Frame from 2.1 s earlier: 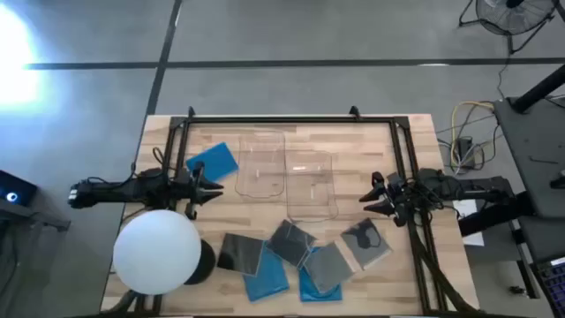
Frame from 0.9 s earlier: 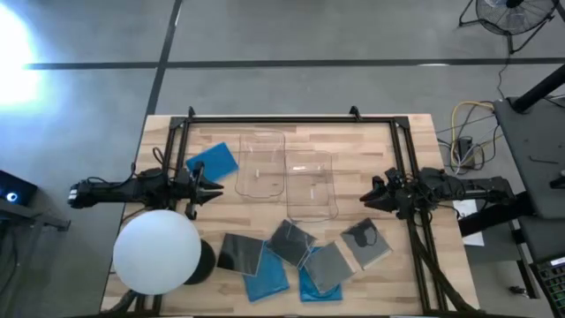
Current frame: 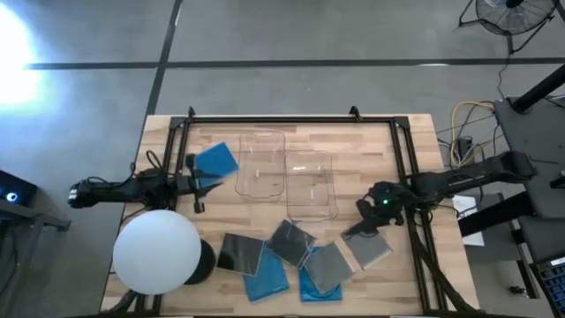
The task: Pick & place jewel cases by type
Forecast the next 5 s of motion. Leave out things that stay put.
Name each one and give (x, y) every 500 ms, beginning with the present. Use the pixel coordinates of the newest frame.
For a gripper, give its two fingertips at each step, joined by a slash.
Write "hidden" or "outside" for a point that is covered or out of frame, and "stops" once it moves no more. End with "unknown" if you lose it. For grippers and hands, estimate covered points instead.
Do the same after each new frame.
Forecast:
robot's left gripper: (223, 177)/(224, 182) (222, 172)/(221, 172) (222, 197)/(223, 198) (236, 205)/(236, 206) (242, 224)/(242, 225) (258, 226)/(258, 228) (266, 228)/(266, 230) (270, 226)/(270, 228) (260, 224)/(260, 226) (260, 230)/(260, 232) (265, 225)/(265, 227)
robot's right gripper: (361, 227)/(366, 229) (367, 225)/(372, 221) (375, 230)/(381, 225) (370, 233)/(379, 228) (356, 239)/(365, 234) (333, 248)/(341, 244) (316, 250)/(324, 248) (310, 253)/(319, 250) (307, 257)/(317, 257) (302, 252)/(313, 252) (304, 248)/(315, 247)

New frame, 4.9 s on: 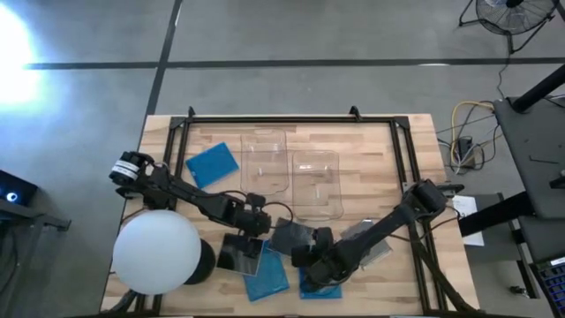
black CD jewel case: (291, 238) (291, 239) (290, 239) (289, 238) (289, 238) (289, 238) (289, 236) (291, 235) (289, 228) (315, 191) (324, 181)
robot's left gripper: (265, 226)/(264, 228) (267, 224)/(267, 226) (268, 231)/(268, 233) (268, 232)/(268, 234) (268, 234)/(268, 236) (270, 234)/(269, 236) (271, 228)/(271, 230) (264, 227)/(264, 229) (259, 215)/(260, 217) (256, 200)/(257, 202) (255, 200)/(256, 202)
robot's right gripper: (303, 250)/(314, 249) (306, 244)/(318, 244) (305, 243)/(316, 242) (299, 246)/(310, 246) (292, 244)/(303, 243) (283, 238)/(293, 236) (288, 244)/(296, 246) (293, 245)/(293, 245) (295, 241)/(295, 241) (324, 193)/(324, 193) (327, 183)/(327, 183)

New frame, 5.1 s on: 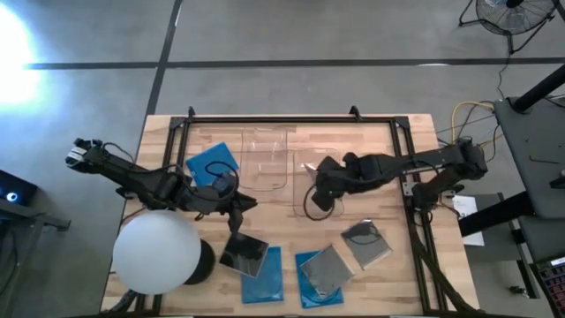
black CD jewel case: (325, 180) (315, 188) (310, 188) (311, 188) (314, 188) stops
black CD jewel case: (245, 254) (245, 254) (245, 254) (245, 254) (245, 254) (245, 254) (245, 254) (245, 254) (251, 255) (255, 256) (257, 254)
robot's left gripper: (255, 200)/(256, 202) (255, 201)/(256, 202) (255, 200)/(256, 202) (255, 200)/(256, 202) (255, 202)/(256, 204) (244, 221)/(245, 223) (226, 228)/(226, 230) (223, 243)/(224, 245) (228, 253)/(228, 255) (233, 253)/(233, 255) (235, 253)/(235, 254)
robot's right gripper: (325, 182)/(325, 181) (317, 179)/(317, 179) (317, 184)/(319, 184) (322, 161)/(335, 155) (326, 177)/(336, 170) (323, 222)/(332, 214) (309, 245)/(318, 240) (289, 259)/(298, 255) (270, 254)/(280, 252) (270, 252)/(280, 249) (278, 241)/(287, 237)

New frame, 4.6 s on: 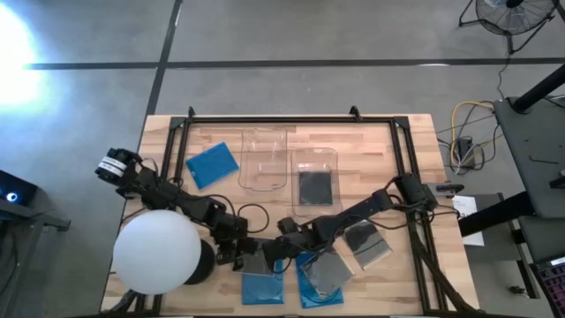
black CD jewel case: (255, 256) (257, 253) (259, 250) (259, 250) (259, 250) (259, 249) (259, 249) (260, 247) (266, 236) (293, 201) (325, 179)
robot's left gripper: (234, 253)/(234, 255) (235, 253)/(235, 254) (238, 252)/(238, 253) (238, 251)/(238, 253) (238, 251)/(238, 252) (238, 251)/(238, 253) (238, 251)/(238, 253) (240, 246)/(240, 248) (235, 233)/(235, 235) (239, 227)/(239, 229) (241, 226)/(242, 228)
robot's right gripper: (270, 252)/(279, 249) (278, 242)/(288, 238) (274, 240)/(283, 237) (269, 248)/(278, 244) (275, 249)/(285, 245) (272, 250)/(281, 246) (264, 248)/(272, 243) (266, 254)/(271, 251) (275, 245)/(277, 244) (313, 198)/(315, 198) (324, 186)/(325, 186)

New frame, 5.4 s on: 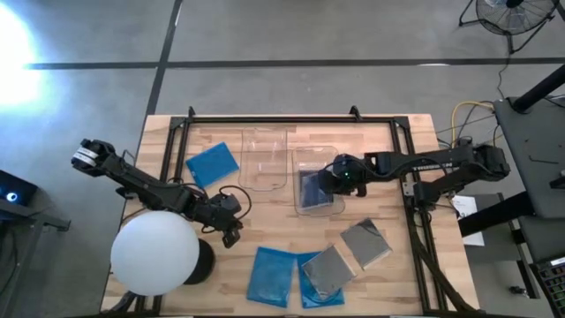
black CD jewel case: (328, 271) (328, 271) (328, 271) (328, 271) (326, 269) (319, 265) (309, 261) (307, 259) (308, 258) (310, 258) (315, 240)
robot's left gripper: (242, 225)/(243, 227) (244, 225)/(244, 227) (259, 234)/(259, 236) (281, 238)/(281, 240) (295, 242)/(294, 244) (294, 243)/(293, 245) (293, 245)/(292, 246) (293, 244)/(293, 246) (293, 245)/(293, 247) (292, 244)/(292, 246) (280, 239)/(280, 241)
robot's right gripper: (324, 191)/(328, 192) (346, 193)/(358, 189) (347, 268)/(358, 268) (343, 292)/(355, 291) (336, 279)/(346, 277) (330, 270)/(340, 269) (319, 255)/(329, 254) (313, 257)/(322, 254) (311, 255)/(319, 255) (312, 256)/(314, 256) (318, 246)/(318, 246)

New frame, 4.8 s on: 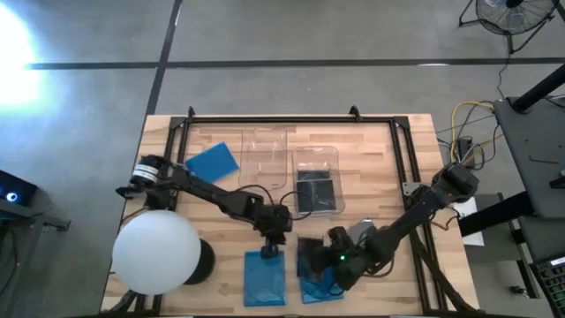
black CD jewel case: (314, 187) (314, 187) (314, 187) (314, 187) (314, 187) (314, 187) (314, 187) (314, 187) (315, 187) (315, 186) (320, 172)
black CD jewel case: (316, 196) (316, 196) (316, 196) (316, 196) (316, 196) (316, 196) (316, 196) (316, 196) (317, 195) (318, 194) (319, 180)
black CD jewel case: (312, 259) (319, 213) (322, 187) (318, 189) (316, 191) (316, 191) (316, 191) (316, 191) (317, 190) (318, 190) (320, 177)
black CD jewel case: (366, 244) (366, 244) (366, 244) (366, 244) (366, 244) (366, 244) (350, 245) (340, 244) stops
clear plastic bin: (318, 181) (318, 181) (318, 181) (318, 181) (318, 181) (318, 181) (318, 181) (318, 181) (318, 181) (319, 180) (321, 165)
robot's left gripper: (285, 241)/(285, 243) (278, 229)/(278, 231) (273, 223)/(273, 225) (272, 220)/(272, 222) (274, 221)/(274, 223) (274, 223)/(274, 225) (274, 225)/(274, 227) (288, 234)/(288, 236) (300, 239)/(300, 241) (309, 231)/(310, 233) (312, 208)/(313, 210)
robot's right gripper: (314, 255)/(314, 255) (333, 201)/(333, 201) (321, 177)/(322, 177) (342, 183)/(351, 180) (376, 239)/(386, 235) (372, 228)/(382, 229) (364, 231)/(373, 232) (354, 241)/(363, 241) (349, 267)/(358, 266) (345, 277)/(355, 276) (348, 277)/(358, 276)

